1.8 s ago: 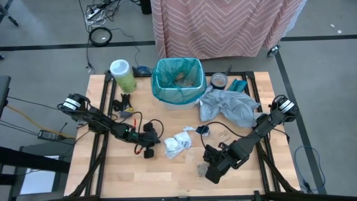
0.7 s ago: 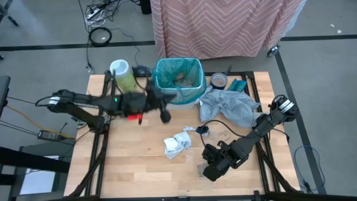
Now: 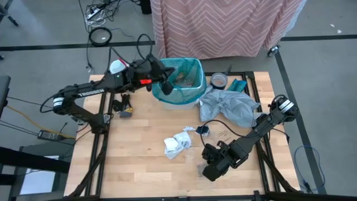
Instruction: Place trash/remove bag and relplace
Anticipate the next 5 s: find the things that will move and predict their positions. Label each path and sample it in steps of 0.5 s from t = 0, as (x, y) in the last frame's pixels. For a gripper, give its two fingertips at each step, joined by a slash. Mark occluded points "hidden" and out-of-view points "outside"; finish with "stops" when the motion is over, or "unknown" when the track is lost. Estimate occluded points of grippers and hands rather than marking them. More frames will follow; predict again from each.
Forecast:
small folded white paper: (171, 144) (171, 144) (171, 144) (171, 144) (171, 144) (172, 145) (173, 147) (176, 151) stops
crumpled white tissue: (175, 149) (175, 149) (175, 149) (175, 149) (175, 149) (176, 150) (177, 151) (180, 155) stops
robot's left gripper: (174, 68)/(175, 69) (175, 69)/(178, 74) (179, 118)/(179, 124) (168, 137)/(168, 142) (164, 134)/(166, 139) (167, 137)/(168, 142) (169, 142)/(170, 146) (173, 146)/(173, 146) (175, 146)/(175, 147) (169, 146)/(168, 151) (169, 145)/(168, 151)

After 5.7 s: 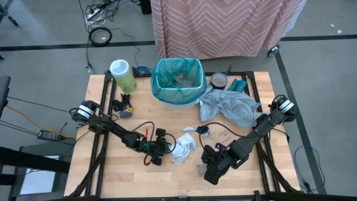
small folded white paper: (176, 151) (179, 150) (180, 142) hidden hidden hidden hidden (181, 85) stops
robot's left gripper: (171, 144)/(170, 148) (172, 145)/(172, 145) (176, 139)/(176, 139) (173, 92)/(173, 92) (171, 59)/(171, 59) (173, 67)/(175, 71) (172, 115)/(173, 120) (173, 149)/(174, 154) (179, 161)/(180, 166) (179, 159)/(180, 164) (181, 161)/(181, 161)
robot's right gripper: (207, 167)/(208, 166) (207, 167)/(208, 165) (205, 163)/(205, 162) (202, 160)/(203, 159) (202, 160)/(202, 160) (201, 161)/(202, 160) (202, 162)/(202, 161) (203, 164)/(203, 163) (203, 164)/(204, 163) stops

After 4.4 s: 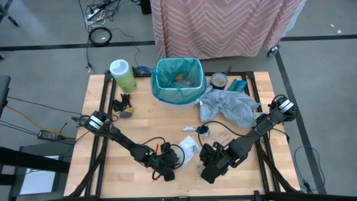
crumpled white tissue: (184, 158) (182, 156) (188, 138) (181, 84) (180, 73) (184, 79) (187, 82) stops
robot's left gripper: (179, 159)/(180, 164) (179, 160)/(179, 161) (182, 144)/(182, 144) (176, 88)/(176, 88) (172, 77)/(173, 77) (174, 77)/(176, 83) (173, 112)/(174, 118) (178, 137)/(178, 142) (181, 143)/(181, 147) (182, 144)/(182, 149) (182, 146)/(182, 146)

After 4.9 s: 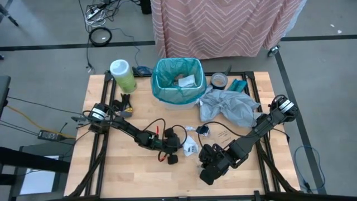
square white napkin: (189, 145) (181, 141) (178, 130) (182, 97) (178, 71) (180, 75) (181, 79) (182, 82) stops
printed white wrapper: (191, 149) (184, 143) (183, 140) stops
robot's left gripper: (182, 146)/(182, 146) (176, 142)/(176, 142) (173, 134)/(173, 134) (175, 92)/(175, 92) (174, 70)/(174, 70) (173, 70)/(176, 75) (163, 101)/(165, 105) (174, 124)/(176, 127) (180, 134)/(182, 137) (182, 140)/(183, 143) (183, 141)/(184, 143)
robot's right gripper: (202, 167)/(202, 166) (202, 166)/(202, 166) (201, 165)/(201, 164) (200, 163)/(200, 162) (199, 163)/(200, 162) (199, 163)/(200, 162) (200, 163)/(200, 162) (198, 161)/(199, 160) (197, 158)/(197, 157) stops

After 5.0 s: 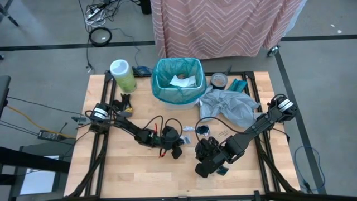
printed white wrapper: (184, 140) (185, 142) (186, 143) (186, 143) (186, 144) (187, 145) (186, 141) (179, 121) (168, 89) (166, 74) (174, 84)
robot's left gripper: (183, 141)/(184, 143) (184, 142)/(184, 142) (186, 140)/(186, 141) (187, 140)/(187, 144) (186, 140)/(187, 147) (186, 145)/(187, 148) (188, 145)/(188, 145) (181, 124)/(181, 124) (163, 82)/(163, 82) (168, 73)/(168, 73) (174, 80)/(175, 82)

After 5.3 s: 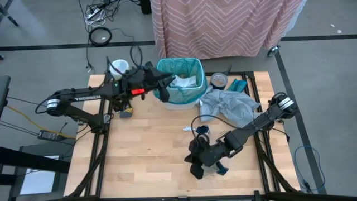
small twisted white scrap: (189, 128) (189, 128) (189, 128) hidden (189, 128) (189, 128) (189, 128) (189, 129) (197, 128) (204, 113) (202, 77)
robot's left gripper: (173, 74)/(175, 78) (175, 71)/(177, 75) (196, 103)/(196, 108) (205, 125)/(206, 129) (197, 127)/(199, 131) (191, 124)/(192, 128) (189, 126)/(190, 130) (190, 127)/(191, 131) (194, 129)/(194, 130) (212, 118)/(212, 119) (202, 77)/(202, 77)
robot's right gripper: (185, 160)/(185, 159) (216, 120)/(216, 119) (238, 120)/(238, 119) (237, 135)/(237, 134) (238, 141)/(238, 140) (236, 143)/(236, 142) (234, 147)/(234, 146) (232, 148)/(232, 147) (231, 145)/(231, 145) stops

